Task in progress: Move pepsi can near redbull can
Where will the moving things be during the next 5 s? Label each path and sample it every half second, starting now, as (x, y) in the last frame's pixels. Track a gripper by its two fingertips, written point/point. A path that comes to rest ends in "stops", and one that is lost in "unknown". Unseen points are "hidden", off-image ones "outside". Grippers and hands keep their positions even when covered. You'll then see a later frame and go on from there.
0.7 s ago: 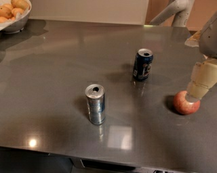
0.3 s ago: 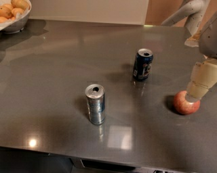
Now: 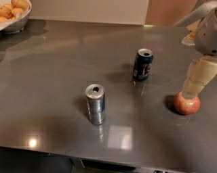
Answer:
blue Pepsi can: (143, 65) (143, 65) (143, 65) (143, 65) (143, 65) (143, 65) (142, 64) (141, 65) (136, 71) (130, 80) (125, 91)
robot gripper with beige fingers: (187, 96)/(183, 42) (174, 83)/(174, 38) (162, 74)/(166, 36) (151, 70)/(158, 37) (146, 71)/(152, 43) (143, 70)/(146, 50) (142, 66)/(144, 53) (142, 67)/(143, 53) (139, 75)/(139, 58) (134, 85)/(132, 65) (129, 96)/(125, 75)

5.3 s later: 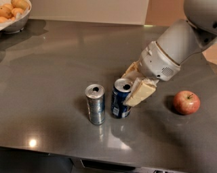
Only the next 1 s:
blue Pepsi can: (122, 98) (121, 101) (121, 104)
robot gripper with beige fingers: (126, 104)/(121, 82) (126, 107)/(120, 85) (125, 110)/(119, 88)

